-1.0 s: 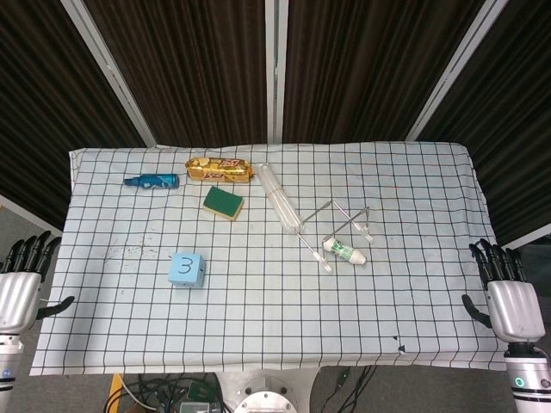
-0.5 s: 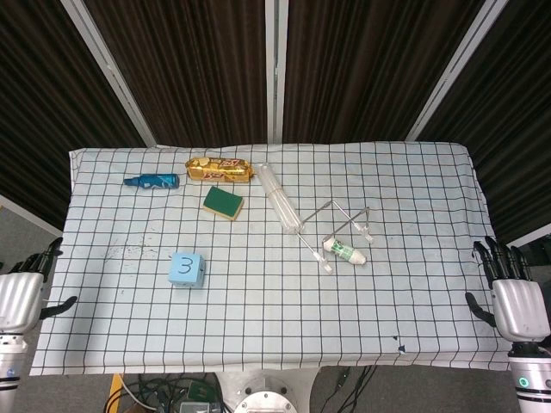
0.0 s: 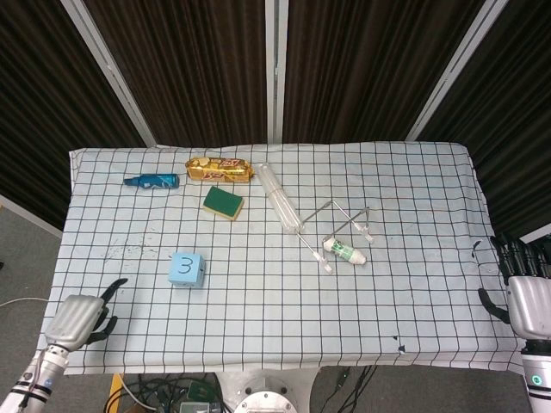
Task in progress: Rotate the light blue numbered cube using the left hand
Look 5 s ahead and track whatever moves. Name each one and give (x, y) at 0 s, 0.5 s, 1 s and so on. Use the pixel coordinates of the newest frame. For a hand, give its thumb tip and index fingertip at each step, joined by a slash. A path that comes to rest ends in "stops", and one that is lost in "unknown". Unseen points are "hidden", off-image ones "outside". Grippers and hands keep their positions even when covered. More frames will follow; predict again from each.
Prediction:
light blue numbered cube: (187, 270) (187, 270) (187, 270) (185, 269) (184, 269) (184, 268) (185, 267) (188, 261) (186, 256) (189, 254) (192, 250)
left robot hand: (116, 318)/(127, 280) (154, 324)/(171, 292) (164, 318)/(180, 286) (153, 310)/(168, 280) (143, 298)/(159, 269) (141, 305)/(157, 278) (153, 303)/(170, 275) (156, 293)/(174, 268) (152, 277)/(169, 254) (154, 271)/(171, 249) (159, 260)/(176, 239)

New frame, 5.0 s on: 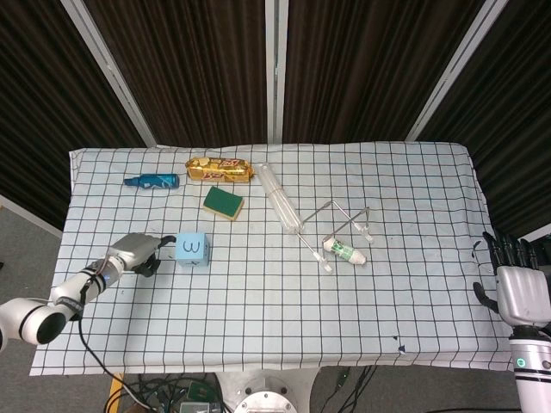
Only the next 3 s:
light blue numbered cube: (192, 250) (197, 249) (208, 255) (215, 260) stops
left robot hand: (159, 260)/(176, 239) (167, 253)/(185, 234) (186, 254)/(204, 235) (198, 258)/(218, 241) (198, 261)/(218, 244) (207, 262)/(227, 244) (179, 230)/(197, 204)

